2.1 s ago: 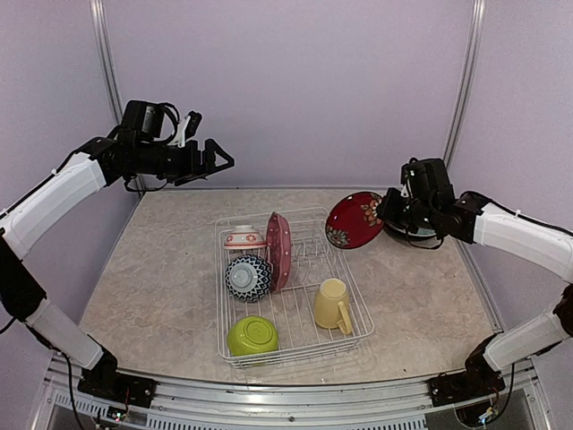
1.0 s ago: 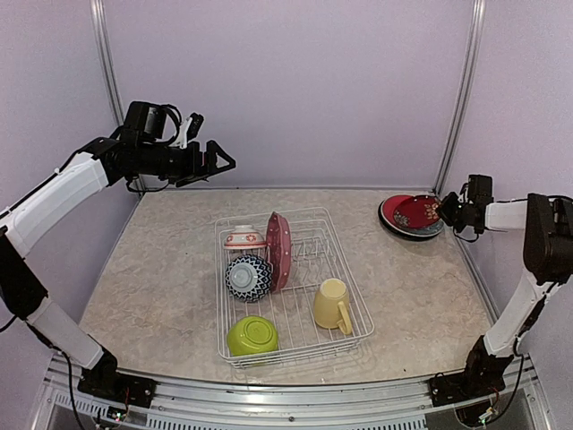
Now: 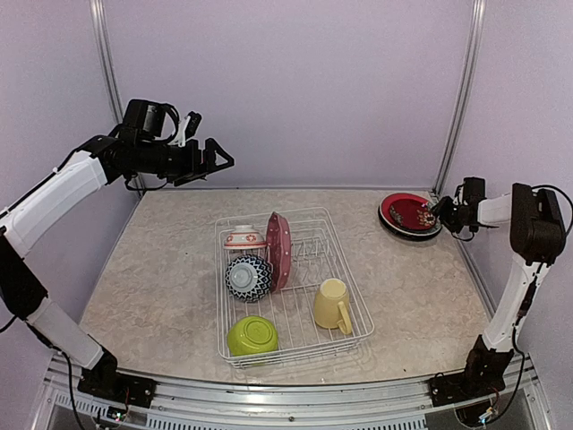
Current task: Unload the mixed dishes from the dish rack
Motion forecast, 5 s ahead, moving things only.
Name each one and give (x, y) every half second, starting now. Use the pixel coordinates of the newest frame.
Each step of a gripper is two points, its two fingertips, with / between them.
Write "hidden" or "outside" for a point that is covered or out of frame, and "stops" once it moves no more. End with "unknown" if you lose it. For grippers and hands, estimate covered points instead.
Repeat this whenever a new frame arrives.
robot's left gripper: (206, 172)/(233, 163) (200, 165)/(227, 155) stops
robot's right gripper: (432, 210)/(442, 219) (411, 202)/(434, 214) (346, 224)/(378, 230) (299, 234)/(338, 225) (294, 232)/(333, 224) (274, 234)/(313, 234) (267, 240)/(294, 242) (271, 241)/(288, 243) (274, 245)/(286, 245) (278, 244)/(286, 244) (278, 229)/(286, 229)

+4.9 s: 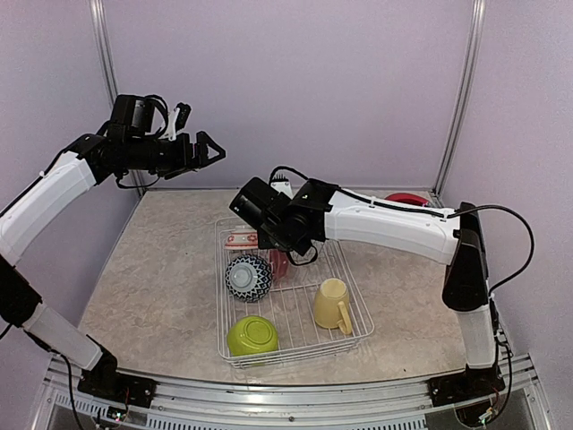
pink polka-dot plate: (276, 242) (278, 237) (311, 219) (360, 197) (382, 195) (403, 195) (413, 197) (412, 201) (410, 201) (410, 204) (409, 207)
robot's right gripper: (277, 230)/(286, 230) (283, 223)/(291, 222) (321, 206)/(329, 207) (379, 191)/(383, 195) (431, 189)/(433, 194) (428, 199)/(429, 204) (425, 196)/(427, 201) (424, 202)/(425, 207) (423, 202)/(425, 206) (425, 203)/(430, 211) (436, 193)/(449, 206)

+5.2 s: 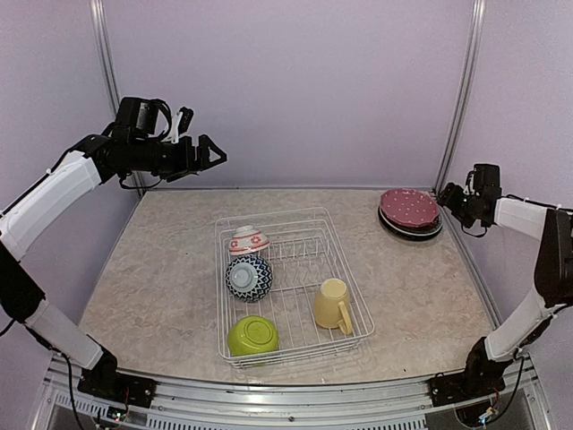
blue zigzag patterned bowl: (249, 278) (249, 278) (249, 278) (249, 278) (249, 278) (249, 278) (249, 278) (248, 279) (245, 283) (245, 295) (253, 298)
robot's left gripper: (198, 167)/(225, 158) (198, 168)/(225, 158) (201, 170)/(229, 161) (205, 172)/(235, 166) (197, 189)/(227, 182) (188, 186)/(218, 179) (188, 186)/(216, 178) (186, 186)/(214, 177) (188, 188)/(216, 179) (189, 190)/(217, 181) (191, 192)/(218, 182)
robot's right gripper: (437, 197)/(454, 212) (397, 220)/(421, 228) (342, 225)/(370, 228) (270, 253)/(294, 255) (248, 270)/(272, 275) (247, 273)/(275, 280) (245, 281)/(273, 288) (243, 271)/(264, 278) (234, 270)/(248, 273) (238, 286)/(244, 288) (240, 284)/(251, 285)

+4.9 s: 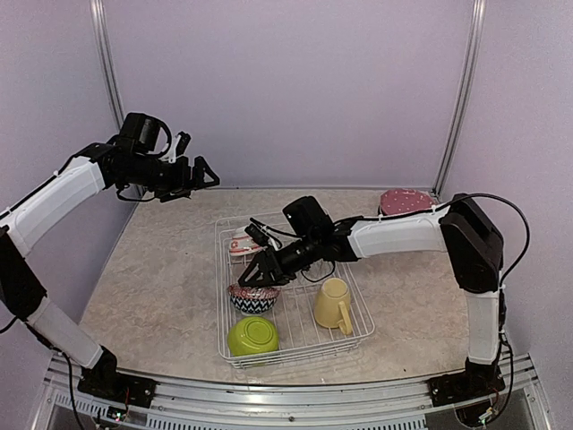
blue zigzag patterned bowl: (253, 298) (253, 298) (256, 297) (258, 297) (261, 256) (372, 219) (439, 263) (446, 275) (443, 273) (438, 270) (438, 268)
robot's left gripper: (191, 192)/(218, 182) (191, 192)/(218, 182) (191, 192)/(218, 182) (191, 192)/(218, 182) (192, 192)/(219, 181) (193, 193)/(219, 181) (192, 192)/(219, 181) (193, 193)/(219, 181) (194, 193)/(220, 181) (197, 197)/(223, 185) (212, 210)/(241, 205)
robot's right gripper: (240, 284)/(250, 286) (233, 287)/(250, 275) (237, 316)/(243, 308) (239, 308)/(241, 307) (243, 271)/(244, 269) (347, 215)/(349, 215) (414, 249)/(416, 249) (427, 265)/(429, 266) (424, 265)/(427, 265) (412, 261)/(430, 263) (407, 238)/(437, 245)

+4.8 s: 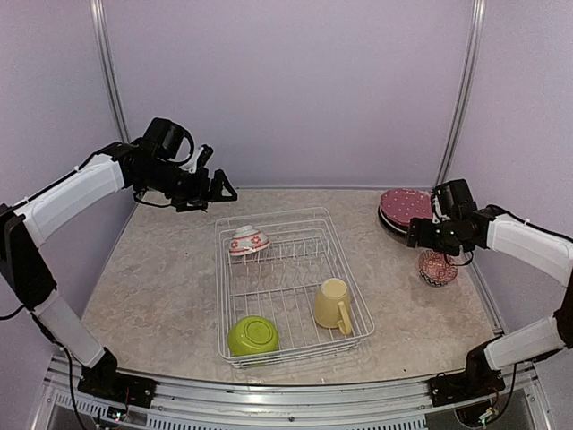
white and red floral bowl: (248, 241) (248, 241) (248, 241) (248, 241) (248, 241) (248, 241) (248, 241) (247, 241) (245, 233) (247, 220) (259, 214)
robot's left gripper: (208, 205)/(236, 198) (216, 220)/(246, 222) (237, 223)/(268, 231) (236, 227)/(265, 242) (241, 228)/(267, 248) (241, 228)/(265, 249) (244, 230)/(264, 250) (245, 229)/(263, 246) (240, 218)/(260, 235) (242, 205)/(265, 216) (247, 202)/(267, 197)
robot's right gripper: (406, 237)/(436, 244) (404, 251)/(434, 257) (407, 251)/(436, 257) (407, 251)/(437, 256) (406, 253)/(436, 257) (406, 254)/(436, 258) (405, 255)/(435, 259) (405, 254)/(435, 259) (405, 249)/(435, 255) (391, 235)/(419, 243) (331, 218)/(357, 223)

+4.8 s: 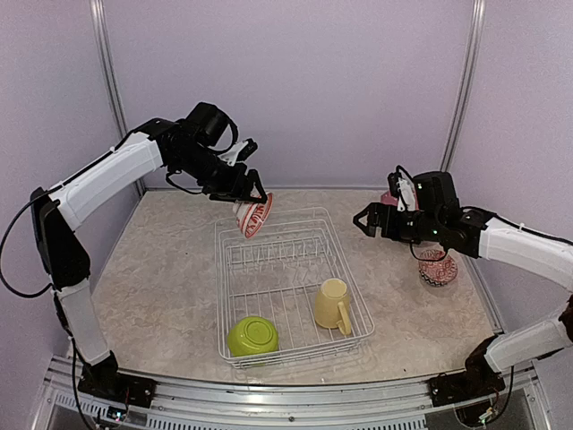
white and red floral bowl: (253, 214) (269, 213) (278, 211) (282, 213) (288, 217) (315, 220) (403, 226) (437, 248) (438, 252) (438, 253) (437, 259)
robot's left gripper: (243, 200)/(265, 201) (260, 202)/(275, 191) (266, 202)/(277, 187) (267, 204)/(279, 189) (276, 210)/(287, 194) (269, 207)/(285, 189) (227, 168)/(252, 159) (210, 175)/(236, 170) stops
robot's right gripper: (354, 220)/(381, 226) (298, 221)/(321, 226) (295, 220)/(316, 227) (301, 212)/(321, 219) (293, 218)/(298, 220) (309, 226)/(310, 226) (415, 227)/(416, 228) (454, 259)/(455, 260) (454, 264)/(455, 265) (453, 264)/(454, 264) (449, 269)/(450, 270)

